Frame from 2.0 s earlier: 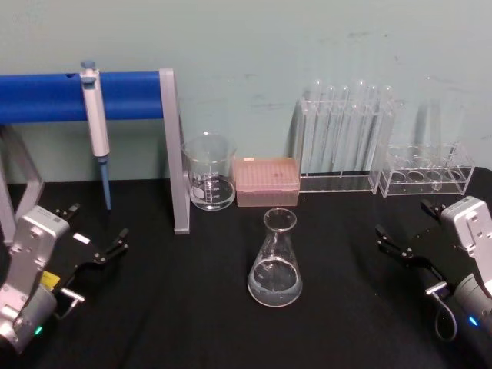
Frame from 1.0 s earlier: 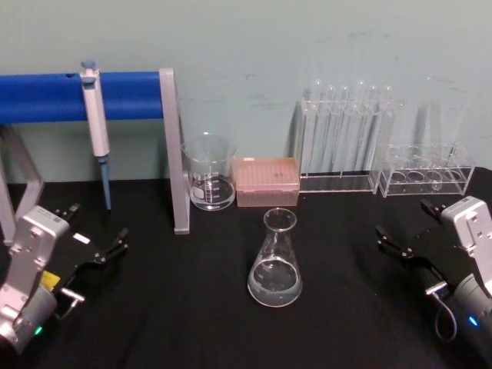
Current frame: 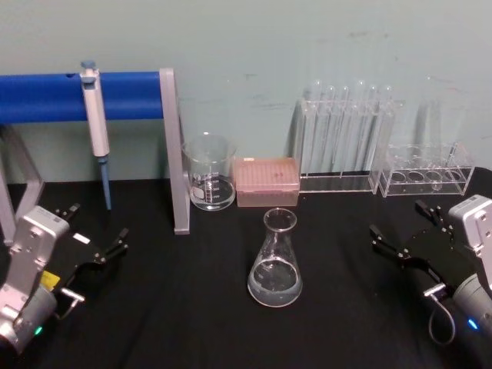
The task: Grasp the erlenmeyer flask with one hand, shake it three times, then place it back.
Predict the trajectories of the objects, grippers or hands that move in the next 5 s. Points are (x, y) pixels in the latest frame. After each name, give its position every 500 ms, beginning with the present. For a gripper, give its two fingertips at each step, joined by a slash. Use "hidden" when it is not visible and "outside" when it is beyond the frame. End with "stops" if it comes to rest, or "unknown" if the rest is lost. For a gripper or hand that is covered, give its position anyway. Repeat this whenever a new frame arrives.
robot's right gripper: (375, 228)/(418, 204) (355, 232)/(397, 207) (330, 244)/(369, 217) (306, 254)/(343, 225) (282, 259)/(317, 228) (263, 255)/(298, 225) (256, 243)/(291, 215) (250, 238)/(285, 211) (249, 237)/(284, 210) (250, 235)/(282, 211) (258, 229)/(274, 216)

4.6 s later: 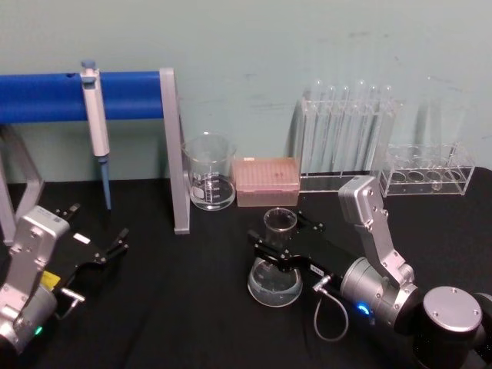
glass erlenmeyer flask: (276, 261) (276, 261) (277, 261) (279, 253) (282, 238) (285, 219) (286, 209) (286, 209) (281, 211) (268, 217) (244, 226)
robot's right gripper: (252, 234)/(280, 212) (258, 229)/(274, 217) (258, 229)/(275, 217) (262, 219)/(279, 208) (264, 204)/(281, 192) (266, 184)/(283, 172) (269, 174)/(287, 162) (268, 174)/(286, 163) (267, 175)/(286, 164) (253, 183)/(270, 171) (222, 193)/(240, 179)

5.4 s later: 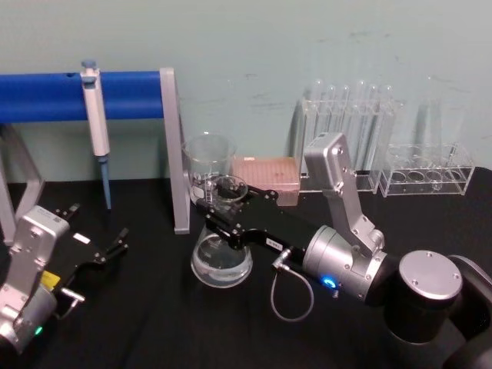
glass erlenmeyer flask: (224, 235) (243, 225) (275, 215) (309, 207) (316, 207) (296, 207) (264, 215) (234, 225) (231, 227) (253, 217) (286, 207)
robot's right gripper: (202, 202)/(219, 187) (214, 195)/(231, 181) (259, 178)/(277, 166) (296, 171)/(315, 161) (303, 170)/(323, 161) (280, 171)/(298, 160) (246, 178)/(264, 166) (210, 192)/(227, 178) (201, 198)/(218, 183) (230, 184)/(247, 170) (268, 172)/(287, 160)

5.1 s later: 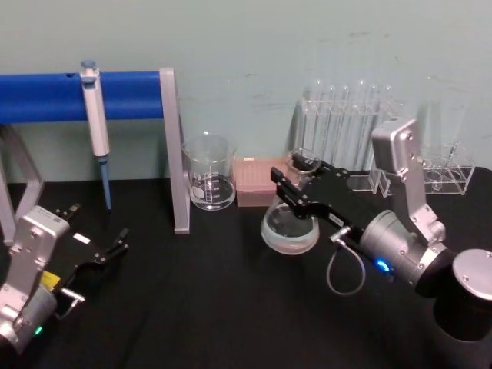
glass erlenmeyer flask: (294, 205) (318, 202) (326, 202) (321, 202) (307, 203) (287, 206) (276, 211) (274, 224) (273, 236) (274, 249) (274, 256)
robot's right gripper: (275, 171)/(294, 159) (303, 166)/(322, 156) (315, 165)/(335, 156) (311, 165)/(331, 155) (291, 167)/(310, 157) (266, 171)/(284, 160) (258, 177)/(276, 165) (259, 188)/(277, 176) (254, 202)/(271, 190) (255, 216)/(272, 204) (255, 223)/(272, 211)

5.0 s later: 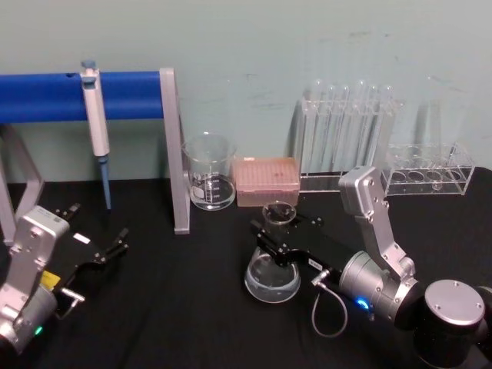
robot's right gripper: (255, 223)/(272, 211) (256, 225)/(273, 214) (258, 229)/(274, 217) (259, 230)/(275, 218) (259, 230)/(275, 218) (251, 236)/(282, 213) (257, 239)/(293, 213) (284, 260)/(318, 231) (315, 233)/(353, 209) (341, 210)/(385, 196) (327, 219)/(369, 205)

